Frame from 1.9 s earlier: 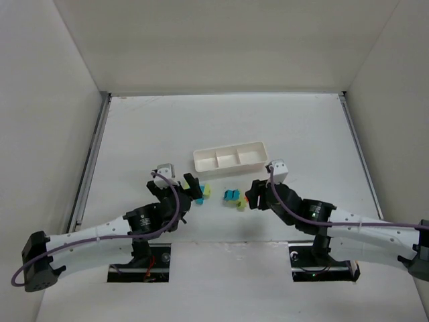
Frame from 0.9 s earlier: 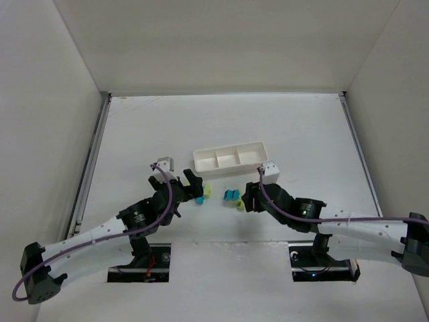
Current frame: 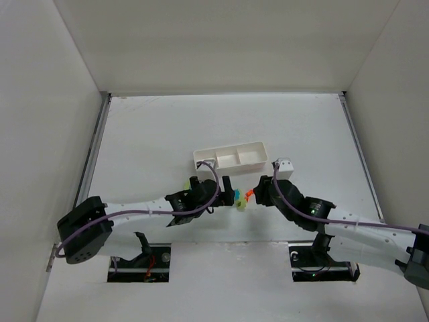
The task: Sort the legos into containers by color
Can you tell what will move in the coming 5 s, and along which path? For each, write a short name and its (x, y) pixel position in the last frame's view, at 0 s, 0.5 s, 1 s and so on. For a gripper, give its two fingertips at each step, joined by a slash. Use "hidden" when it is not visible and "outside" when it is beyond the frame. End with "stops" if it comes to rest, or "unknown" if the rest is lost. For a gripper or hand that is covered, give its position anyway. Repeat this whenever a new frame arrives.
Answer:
small lime green lego brick: (241, 205) (242, 205) (242, 205) (240, 205) (222, 181) (220, 182) (221, 184) (221, 185) (230, 187) hidden hidden
long lime green lego brick: (241, 200) (242, 200) (242, 200) (241, 199) (218, 174) (214, 175) (216, 178) (216, 178) (213, 177) (207, 172) (205, 162)
lime green lego brick: (234, 201) hidden hidden hidden (208, 171) hidden hidden hidden hidden hidden (204, 164)
teal lego brick: (235, 195) hidden hidden hidden hidden (209, 181) (210, 182) (211, 182) (207, 180) (202, 176) (201, 166)
robot's left gripper: (212, 191)/(234, 192) (220, 193)/(242, 194) (227, 192)/(242, 192) (226, 190)/(239, 190) (201, 167)/(211, 164) (199, 176)/(209, 173) (202, 178)/(212, 174) (202, 178)/(211, 175) (199, 177)/(208, 173) (193, 173)/(202, 169) (189, 163)/(200, 158)
robot's right gripper: (254, 189)/(264, 188) (256, 187)/(269, 186) (255, 188)/(268, 187) (254, 187)/(268, 187) (245, 186)/(259, 183) (228, 182)/(238, 177) (220, 185)/(228, 182) (219, 186)/(223, 185) (230, 179)/(234, 178) (232, 166)/(237, 166) (228, 152)/(235, 152)

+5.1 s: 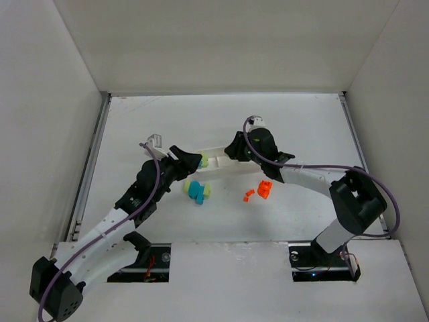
long lime green lego brick: (204, 159) (205, 156) (209, 157) (211, 160) (213, 162) (214, 162) (218, 156) (225, 150) (228, 149) (226, 156) (227, 156)
lime green lego brick: (204, 164) (205, 161) (206, 164) hidden hidden (210, 172) (208, 169) (206, 167) (208, 166) (209, 166) (210, 170)
robot's left gripper: (189, 159)/(199, 155) (191, 155)/(200, 150) (194, 157)/(202, 152) (198, 161)/(205, 156) (200, 163)/(207, 158) (201, 164)/(208, 160) (196, 163)/(203, 158) (193, 164)/(200, 158) (196, 162)/(204, 157) (198, 163)/(205, 157) (201, 171)/(207, 163)
robot's right gripper: (226, 150)/(233, 150) (225, 149)/(237, 149) (224, 159)/(233, 156) (212, 171)/(218, 168) (211, 169)/(216, 167) (211, 167)/(214, 166) (218, 161)/(220, 160) (227, 152)/(232, 153) (226, 150)/(233, 151) (228, 150)/(239, 149) (212, 194)/(222, 180)

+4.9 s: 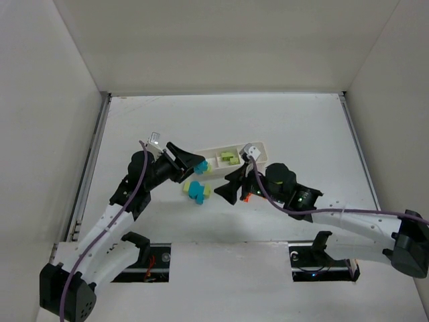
lime green lego brick: (208, 168) (214, 179) (217, 184) (219, 177) (229, 158) (223, 162) (224, 162) (224, 162) hidden hidden hidden
teal lego brick: (204, 166) (209, 176) (212, 181) (207, 176) (203, 172) (206, 169) (208, 166) (210, 164) (212, 165) (212, 165) (212, 161)
teal lego brick: (198, 169) (204, 179) (207, 183) (202, 179) (198, 175) (202, 172) (203, 168) (206, 166) (206, 167) (207, 168) (207, 164)
robot's left gripper: (198, 166)/(203, 158) (207, 179)/(213, 172) (207, 181)/(214, 173) (202, 176)/(208, 168) (197, 172)/(203, 164) (201, 168)/(207, 161) (202, 165)/(208, 158) (205, 163)/(211, 156) stops
robot's right gripper: (214, 188)/(224, 177) (212, 193)/(220, 178) (211, 192)/(216, 184) (215, 185)/(220, 178) (227, 161)/(233, 158) (223, 155)/(233, 152) (230, 159)/(240, 156) (209, 176)/(218, 171) (207, 170)/(214, 166) (207, 169)/(213, 166) (208, 166)/(213, 164)

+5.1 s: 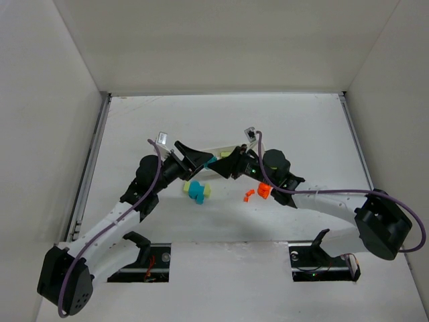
teal lego brick: (212, 160) (214, 156) (215, 151) (215, 149) (218, 149) (228, 146) (237, 146) hidden (257, 158) stops
teal lego brick: (207, 163) (209, 159) (210, 155) (210, 154) (207, 155) (201, 158) (202, 165) (222, 163) (243, 150) hidden hidden
robot's left gripper: (204, 163)/(211, 154) (200, 160)/(205, 154) (203, 157)/(207, 151) (206, 155)/(209, 150) (208, 154)/(210, 151) (196, 156)/(197, 152) (199, 168)/(203, 165) (218, 161)/(223, 160) (238, 147)/(244, 146) (248, 150)/(254, 149) (246, 147)/(260, 148)
robot's right gripper: (209, 164)/(213, 163) (215, 155)/(218, 155) (213, 154)/(215, 155) (213, 155)/(214, 156) (214, 154)/(215, 155) (223, 151)/(224, 153) (238, 149)/(244, 151) (245, 152)/(259, 154) (283, 153)/(288, 156) (286, 156)/(293, 160) (286, 158)/(290, 160)

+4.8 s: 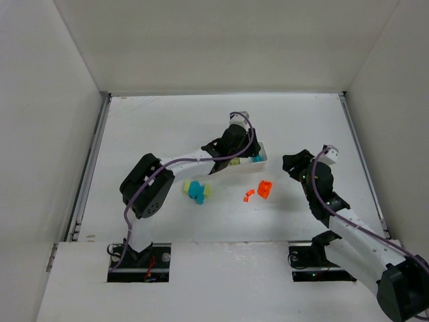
round orange lego piece: (265, 186) (265, 186) (265, 186) hidden hidden (204, 156) (202, 158) (205, 163) stops
robot's left gripper: (248, 147)/(259, 147) (240, 149)/(251, 150) (221, 171)/(233, 173) (209, 166)/(221, 167) (191, 160)/(203, 159) (166, 159)/(177, 155) (169, 160)/(179, 155) (220, 175)/(228, 177) (247, 192)/(257, 198) (245, 188)/(253, 192) (247, 190)/(251, 192)
robot's right gripper: (285, 156)/(293, 161) (273, 169)/(281, 172) (262, 178)/(275, 183) (262, 182)/(272, 186) (259, 175)/(269, 178) (207, 151)/(217, 152) (198, 156)/(212, 156) (248, 148)/(253, 149) (271, 160)/(281, 164) stops

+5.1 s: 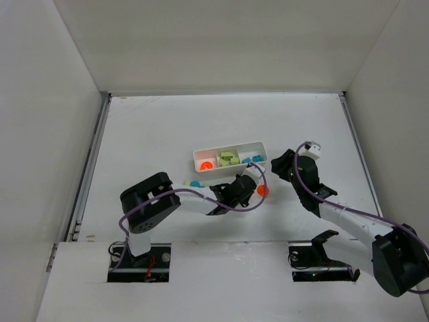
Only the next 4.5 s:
round orange lego piece: (263, 191) (263, 191) (263, 191) (263, 191) (261, 189) (261, 187) (228, 162) (204, 158) stops
robot's left gripper: (247, 189)/(250, 191) (241, 173)/(244, 174) (208, 151)/(212, 152) (206, 156)/(214, 157) (213, 161)/(223, 163) (211, 169)/(221, 171) (187, 161)/(200, 161) (180, 168)/(192, 167) (204, 178)/(217, 181) (242, 190)/(254, 197)
robot's right gripper: (273, 160)/(282, 165) (273, 160)/(282, 165) (268, 165)/(275, 167) (261, 182)/(274, 185) (261, 183)/(268, 185) (263, 181)/(267, 181) (234, 158)/(237, 158) (204, 152)/(209, 152) (230, 147)/(236, 148) (266, 159)/(275, 162)

